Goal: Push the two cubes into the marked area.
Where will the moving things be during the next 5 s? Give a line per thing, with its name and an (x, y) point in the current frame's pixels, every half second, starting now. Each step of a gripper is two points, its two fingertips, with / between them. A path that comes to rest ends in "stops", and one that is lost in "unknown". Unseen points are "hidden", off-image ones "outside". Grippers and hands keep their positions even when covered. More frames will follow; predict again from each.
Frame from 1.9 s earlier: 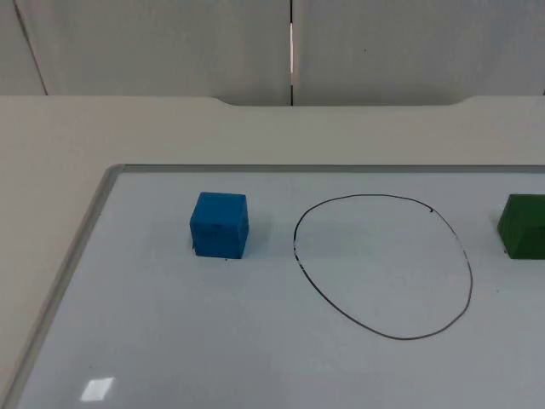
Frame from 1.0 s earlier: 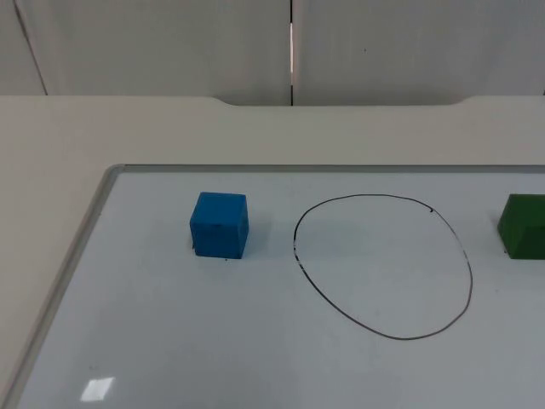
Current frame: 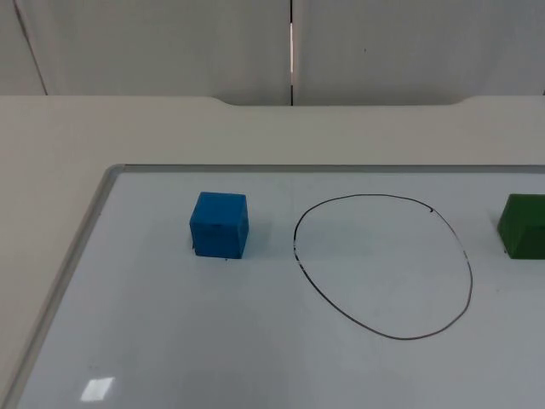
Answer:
robot's left gripper: outside outside (57, 127)/(57, 127) (142, 200)/(142, 200) (179, 183)/(179, 183) (161, 189)/(161, 189) (172, 218)/(172, 218) (176, 233)/(176, 233) (187, 235)/(187, 235) (196, 237)/(196, 237) (199, 224)/(200, 224)

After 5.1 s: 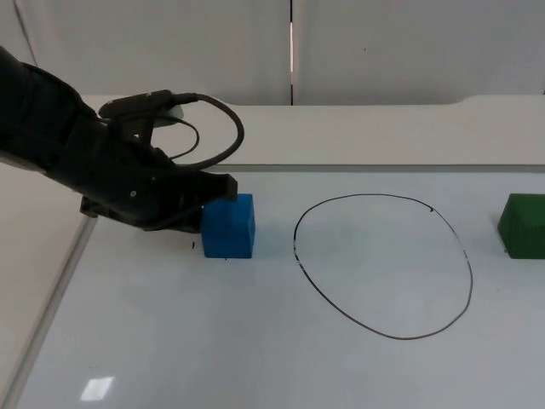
blue cube: (227, 226) (250, 231) (255, 233) (272, 237) (291, 241) (308, 244) (316, 245) (331, 249) (341, 249) (350, 249) (356, 250)
robot's left gripper: (203, 225)/(203, 225) (223, 231)/(223, 231) (229, 232)/(229, 232) (248, 238)/(248, 238) (262, 241)/(262, 241) (277, 247)/(277, 247) (293, 252)/(293, 252) (300, 257)/(300, 257) (308, 260)/(308, 260) (326, 257)/(326, 257) (310, 243)/(310, 243)

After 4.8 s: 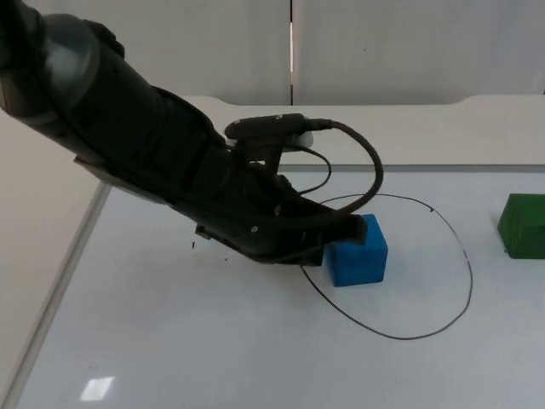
robot's left gripper: (321, 259)/(321, 259) (292, 152)/(292, 152) (197, 24)/(197, 24) outside outside outside outside outside outside stops

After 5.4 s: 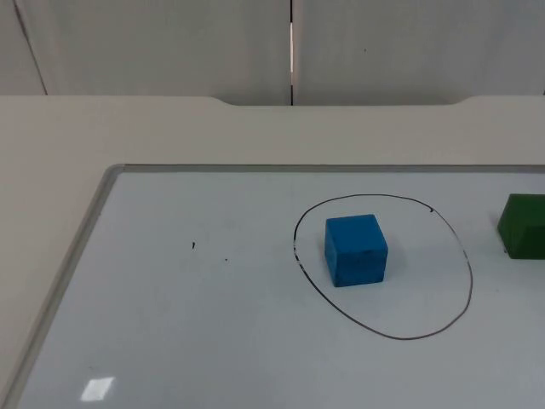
green cube: (528, 226) (528, 226) (528, 226) (528, 226) (528, 226) (520, 226) (512, 226) (503, 226) (483, 228) (459, 231) (442, 233)
robot's right gripper: outside outside outside outside outside outside outside outside outside (518, 212)/(518, 212) (504, 208)/(504, 208)

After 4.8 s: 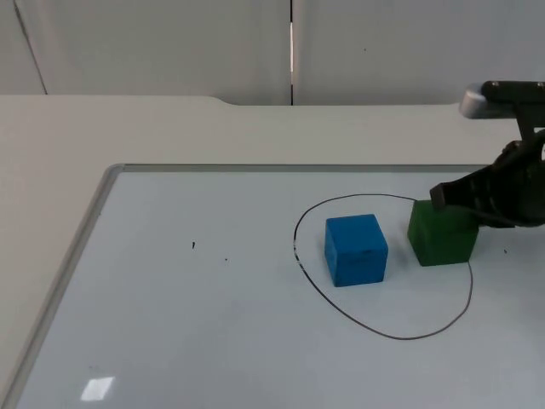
green cube: (443, 233) (442, 233) (430, 235) (419, 238) stops
robot's right gripper: (505, 210)/(505, 210) (503, 207)/(503, 207) (477, 213)/(477, 213) (524, 169)/(524, 169) outside outside outside outside outside outside outside

